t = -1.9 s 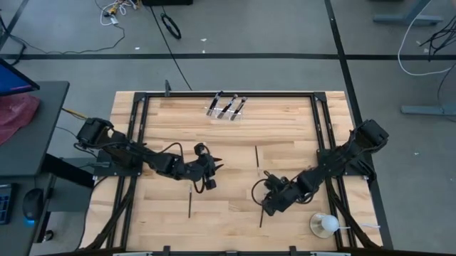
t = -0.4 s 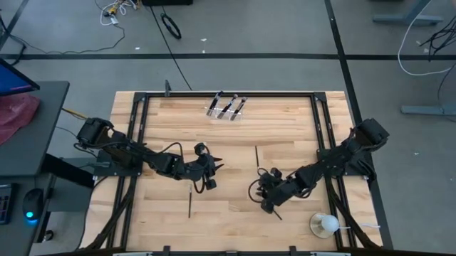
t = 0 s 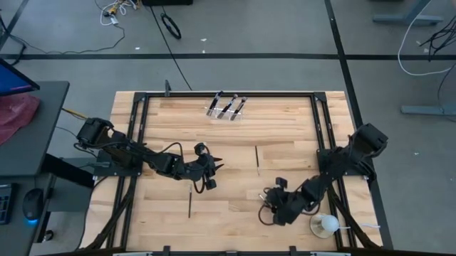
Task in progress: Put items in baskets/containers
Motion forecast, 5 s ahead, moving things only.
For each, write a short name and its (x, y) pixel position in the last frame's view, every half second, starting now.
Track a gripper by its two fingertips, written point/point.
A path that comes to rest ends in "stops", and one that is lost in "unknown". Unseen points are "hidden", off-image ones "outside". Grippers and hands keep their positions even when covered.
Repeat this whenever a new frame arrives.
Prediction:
thin black pen with white tip: (271, 207) (271, 206) (271, 203) (266, 191) (261, 182) (259, 179) (258, 180) (259, 180) (257, 180) stops
robot's left gripper: (222, 159)/(224, 164) (222, 159)/(224, 164) (222, 159)/(224, 164) (222, 159)/(224, 164) (222, 159)/(224, 164) (222, 159)/(224, 164) (222, 159)/(224, 164) (222, 159)/(224, 164) (225, 167)/(225, 172) (238, 181)/(237, 186) (241, 180)/(240, 186)
robot's right gripper: (265, 206)/(266, 198) (264, 202)/(265, 195) (261, 195)/(261, 190) (256, 188)/(256, 187) (247, 175)/(248, 173) (251, 180)/(253, 172) (255, 181)/(256, 177) (255, 180)/(255, 179) (250, 180)/(250, 179) stops

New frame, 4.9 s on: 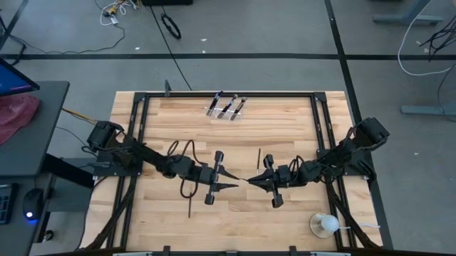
thin black pen with white tip: (256, 183) (257, 183) (257, 184) (256, 185) hidden hidden hidden (227, 105) stops
robot's left gripper: (239, 179)/(238, 185) (248, 178)/(247, 189) (248, 180)/(247, 184) (244, 167)/(244, 168) (228, 106)/(229, 107) (223, 96)/(223, 97) (228, 99)/(228, 100) (225, 102)/(226, 103) (223, 98)/(227, 103) (222, 104)/(224, 109) (223, 156)/(224, 160)
robot's right gripper: (249, 182)/(249, 182) (250, 183)/(250, 182) (250, 183)/(249, 183) (249, 176)/(249, 173) (251, 171)/(252, 166) (250, 171)/(251, 166) (250, 170)/(251, 166) (250, 171)/(251, 167) (250, 171)/(251, 167) (251, 173)/(253, 168) (260, 185)/(257, 175)

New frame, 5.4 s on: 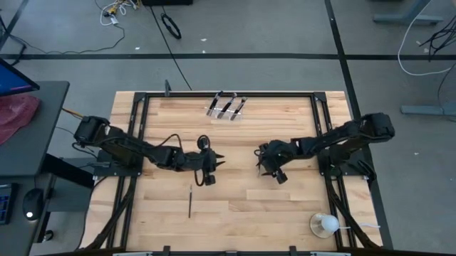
thin black pen with white tip: (259, 164) (259, 161) (256, 159) (254, 159) (251, 163) (252, 169) (251, 171) (249, 167) (240, 139) (231, 111) (233, 107)
robot's left gripper: (224, 158)/(225, 162) (224, 155)/(225, 159) (224, 165)/(225, 170) (223, 170)/(223, 174) (227, 168)/(228, 173) (244, 168)/(244, 175) (251, 173)/(249, 183) (250, 177)/(250, 178) (238, 134)/(239, 135) (235, 96)/(236, 96) (237, 106)/(238, 107)
robot's right gripper: (261, 175)/(257, 166) (256, 168)/(253, 163) (247, 164)/(247, 163) (242, 163)/(242, 163) (235, 163)/(235, 163) (239, 173)/(239, 172) (238, 173)/(238, 173) (239, 175)/(238, 173) (261, 160)/(260, 158) stops

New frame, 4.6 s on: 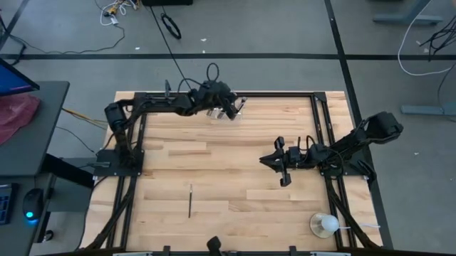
thin black pen with white tip: (229, 105) (234, 107) (239, 109) stops
thin black pen with white tip: (190, 201) (190, 201) (190, 201) (190, 201) (190, 201) (190, 201) (189, 202) (187, 203) (191, 192) (199, 179) (202, 174)
robot's left gripper: (237, 97)/(237, 98) (237, 108)/(237, 108) (235, 107)/(237, 110) (233, 105)/(235, 110) (210, 158)/(211, 160) (196, 186)/(199, 194) (185, 189)/(191, 197) (188, 187)/(192, 193) (196, 183)/(196, 184) (216, 171)/(216, 171) (215, 171)/(217, 177)

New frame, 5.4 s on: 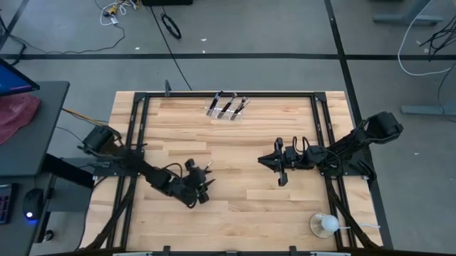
thin black pen with white tip: (202, 174) (204, 174) (210, 176) (215, 177) (221, 177) (227, 176) (234, 164) (242, 146) (239, 103) (240, 103) hidden
robot's left gripper: (212, 173)/(215, 180) (204, 169)/(209, 175) (205, 174)/(206, 176) (214, 176)/(214, 177) (231, 175)/(231, 176) (231, 175)/(231, 176) (231, 175)/(231, 176) (221, 171)/(224, 180) stops
robot's right gripper: (258, 161)/(258, 159) (258, 162)/(257, 160) (258, 162)/(257, 160) (255, 167)/(255, 165) (236, 185)/(235, 177) (233, 179)/(232, 173) (233, 177)/(233, 176) (239, 149)/(239, 148) (234, 109)/(234, 109) (238, 101)/(238, 101) (234, 108)/(235, 107)

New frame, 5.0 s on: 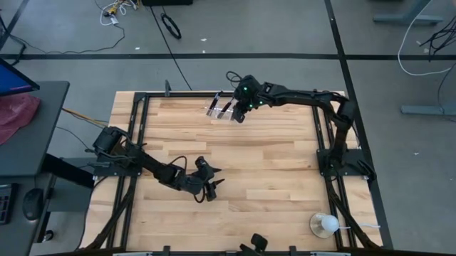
robot's left gripper: (222, 171)/(225, 180) (222, 170)/(225, 179) (221, 170)/(225, 179) (221, 172)/(224, 181) (221, 170)/(225, 179) (221, 169)/(225, 178) (221, 169)/(225, 178) (221, 170)/(225, 178) (223, 170)/(226, 179) (228, 172)/(228, 173) (195, 149)/(195, 149)
robot's right gripper: (234, 108)/(235, 107) (235, 106)/(237, 103) (237, 98)/(239, 93) (236, 138)/(236, 137) (268, 158)/(268, 158) (283, 160)/(283, 160) (283, 155)/(283, 155) stops

